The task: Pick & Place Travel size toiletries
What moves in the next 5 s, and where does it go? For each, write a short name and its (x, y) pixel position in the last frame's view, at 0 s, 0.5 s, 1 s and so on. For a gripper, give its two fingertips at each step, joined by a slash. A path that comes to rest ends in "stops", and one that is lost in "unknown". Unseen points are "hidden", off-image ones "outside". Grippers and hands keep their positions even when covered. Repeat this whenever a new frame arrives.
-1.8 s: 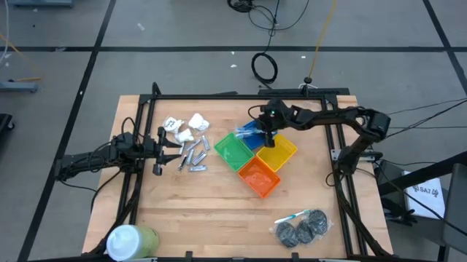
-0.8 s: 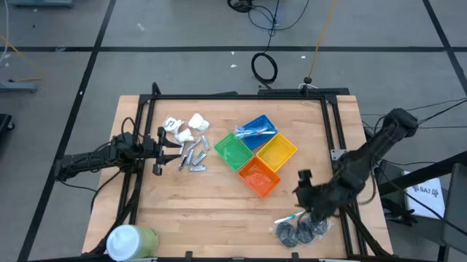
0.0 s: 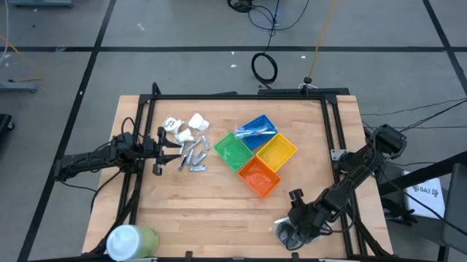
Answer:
wrapped blue and white toothbrush: (291, 216) (291, 215) (291, 213) (285, 189) (277, 166) (266, 149) (254, 131) stops
robot's right gripper: (294, 222)/(290, 213) (293, 220)/(290, 213) (290, 212)/(289, 210) (287, 198)/(286, 196) (272, 163)/(272, 161) (259, 135)/(259, 133) (253, 133)/(252, 131) (254, 129)/(253, 127) (257, 129)/(256, 127) (257, 130)/(256, 126) (255, 131)/(255, 124)

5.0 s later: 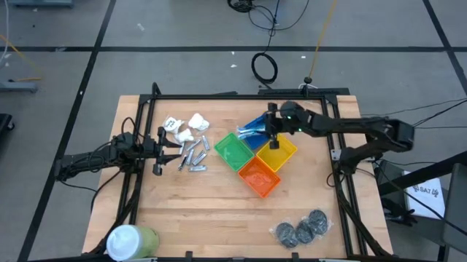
robot's right gripper: (255, 131)/(255, 124) (271, 184)/(267, 175) (307, 209)/(304, 196) (315, 218)/(314, 207) (311, 222)/(309, 211) (312, 220)/(312, 217) (310, 217)/(310, 217) (307, 216)/(307, 215) (305, 221)/(302, 208) (306, 215)/(305, 211) (305, 215)/(305, 215)

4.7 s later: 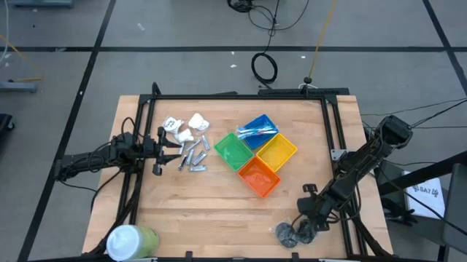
round black toiletry in clear wrap: (314, 220) (309, 217) (286, 189) (282, 178) (278, 166) (274, 155) stops
round black toiletry in clear wrap: (306, 231) (306, 231) (306, 231) (306, 231) (306, 231) (306, 231) (306, 231) (306, 231) (299, 218) (294, 204) (288, 190)
robot's right gripper: (306, 214)/(306, 214) (302, 214)/(302, 214) (282, 189)/(282, 189) (272, 142)/(272, 142) (271, 142)/(272, 139) (275, 166)/(274, 155) (293, 217)/(287, 206) (311, 236)/(307, 224) (301, 217)/(299, 208) (297, 207)/(297, 205) (294, 207)/(294, 207)

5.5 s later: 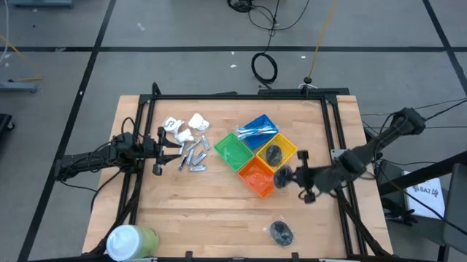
round black toiletry in clear wrap: (283, 177) (276, 150) (277, 147) (276, 148) (275, 151) stops
round black toiletry in clear wrap: (281, 233) (281, 233) (281, 233) (281, 233) (281, 233) (281, 233) (281, 233) (280, 227) (279, 219) (278, 211) (278, 211)
robot's right gripper: (286, 178)/(286, 178) (279, 149)/(279, 149) (278, 146)/(278, 146) (279, 147)/(279, 146) (278, 152)/(278, 146) (279, 195)/(275, 185) (285, 237)/(277, 223) (285, 231)/(279, 220) (285, 222)/(285, 221) (284, 214)/(284, 214) (289, 232)/(284, 223)

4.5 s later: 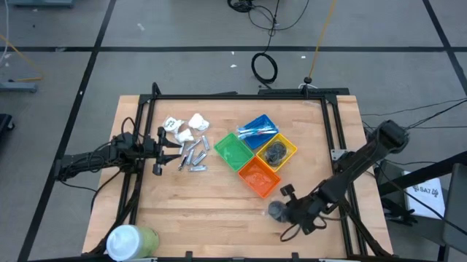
round black toiletry in clear wrap: (278, 211) (278, 211) (278, 210) (279, 209) (282, 210) (278, 202) (274, 178) (274, 165) (275, 151) (272, 154) (271, 154)
robot's right gripper: (284, 214)/(284, 214) (289, 232)/(284, 223) (286, 226)/(281, 215) (286, 220)/(286, 220) (286, 221)/(286, 221) (285, 209)/(285, 209) (279, 169)/(279, 169) (282, 147)/(282, 147) (282, 150)/(282, 150) (278, 152)/(278, 151) (270, 155)/(273, 147)

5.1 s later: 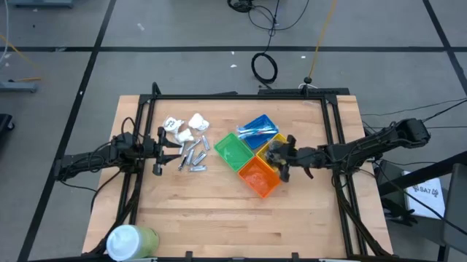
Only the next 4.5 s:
robot's left gripper: (183, 147)/(182, 155) (183, 147)/(182, 155) (183, 147)/(182, 155) (183, 147)/(182, 155) (183, 147)/(182, 155) (182, 146)/(182, 154) (180, 143)/(179, 151) (180, 142)/(179, 150) (180, 135)/(180, 140) (176, 123)/(181, 126)
robot's right gripper: (268, 158)/(271, 150) (281, 158)/(283, 150) (282, 158)/(284, 153) (274, 157)/(275, 153) (293, 171)/(292, 167) (309, 179)/(306, 174) (304, 175)/(302, 170) (304, 172)/(302, 167) stops

